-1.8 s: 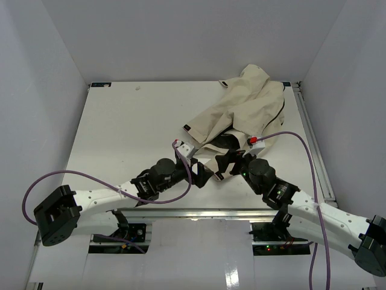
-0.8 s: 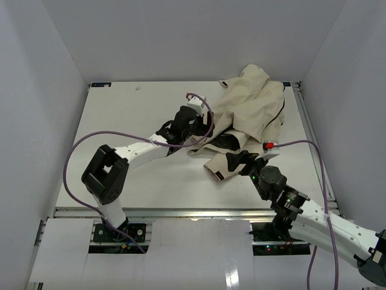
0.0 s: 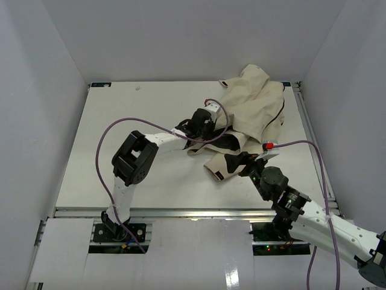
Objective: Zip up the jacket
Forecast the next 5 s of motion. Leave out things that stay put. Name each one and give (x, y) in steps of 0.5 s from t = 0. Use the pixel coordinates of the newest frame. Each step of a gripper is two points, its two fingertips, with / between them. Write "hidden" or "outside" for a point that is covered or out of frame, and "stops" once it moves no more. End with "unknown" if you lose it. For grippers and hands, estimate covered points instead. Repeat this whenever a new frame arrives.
beige jacket with black lining: (242, 119) (218, 129) (208, 132) (206, 132) (206, 133) (205, 134) (204, 135) (204, 135) stops
robot's left gripper: (211, 131)/(211, 131) (171, 130)/(171, 130) (155, 134)/(166, 130) (188, 146)/(199, 149) (201, 159)/(201, 159) (173, 133)/(173, 133) (143, 144)/(146, 142) (155, 143)/(169, 141) (159, 151)/(171, 149) (186, 149)/(196, 152) (196, 136)/(206, 140)
robot's right gripper: (225, 154)/(242, 153) (221, 157)/(239, 156) (222, 156)/(239, 161) (226, 166)/(243, 172) (226, 166)/(240, 171) (253, 159)/(253, 159) (272, 150)/(279, 155) (223, 137)/(238, 139) (212, 160)/(219, 161) (228, 164)/(232, 164) (229, 165)/(233, 165)

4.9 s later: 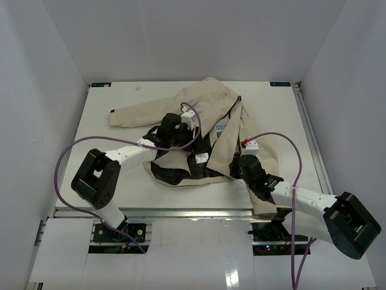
robot's left gripper: (198, 144)/(207, 148) (209, 129)/(217, 134) (208, 145)/(214, 149) (212, 152)/(216, 155) (219, 157)/(221, 159) (222, 160)/(223, 160) (224, 153)/(224, 153) (226, 153)/(226, 153) (227, 154)/(227, 154) (224, 157)/(224, 157) (225, 157)/(225, 157)
robot's right gripper: (230, 165)/(234, 165) (229, 165)/(234, 165) (230, 165)/(235, 165) (230, 166)/(235, 165) (229, 165)/(237, 164) (229, 165)/(237, 164) (223, 160)/(230, 158) (218, 162)/(225, 159) (217, 162)/(224, 160) (227, 158)/(237, 156) (225, 162)/(231, 160)

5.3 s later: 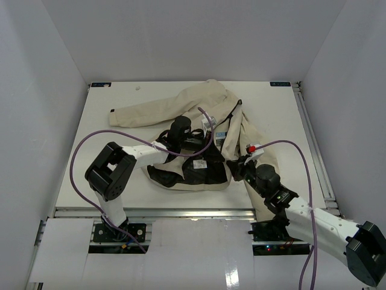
robot's right gripper: (227, 162)/(227, 162) (225, 162)/(225, 162) (224, 163)/(224, 163) (223, 163)/(223, 163) (220, 163)/(227, 160) (219, 164)/(222, 161) (216, 167)/(221, 163) (216, 166)/(223, 159) (215, 166)/(221, 159) (214, 166)/(217, 162) (215, 165)/(215, 165)

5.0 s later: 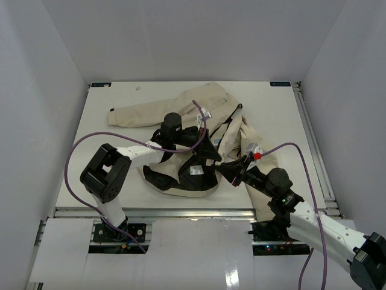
robot's left gripper: (221, 159)/(221, 159) (220, 159)/(220, 159) (199, 138)/(204, 138) (183, 158)/(194, 162) (168, 169)/(179, 174) (175, 176)/(175, 176) (186, 168)/(186, 168) (198, 162)/(198, 162) (204, 156)/(204, 156) (202, 153)/(202, 153) (201, 152)/(201, 152)
robot's right gripper: (215, 165)/(215, 165) (215, 166)/(215, 166) (217, 170)/(217, 170) (222, 168)/(222, 168) (222, 168)/(222, 168) (222, 168)/(222, 168) (221, 169)/(221, 169) (219, 172)/(219, 172) (216, 172)/(216, 172) stops

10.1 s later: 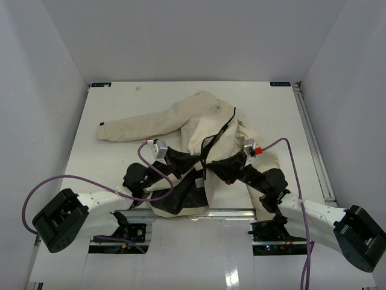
robot's left gripper: (201, 156)/(201, 156) (201, 156)/(201, 156) (201, 156)/(202, 159) (202, 160)/(203, 163) (204, 162)/(204, 162) (203, 159)/(206, 166) (205, 166)/(206, 168) (209, 164)/(209, 164) (212, 163)/(212, 163) stops
robot's right gripper: (207, 163)/(207, 163) (206, 163)/(206, 163) (206, 163)/(206, 163) (206, 162)/(206, 162) (207, 164)/(207, 164) (207, 166)/(207, 166) (209, 165)/(209, 165) (212, 163)/(212, 163) (215, 162)/(215, 162) stops

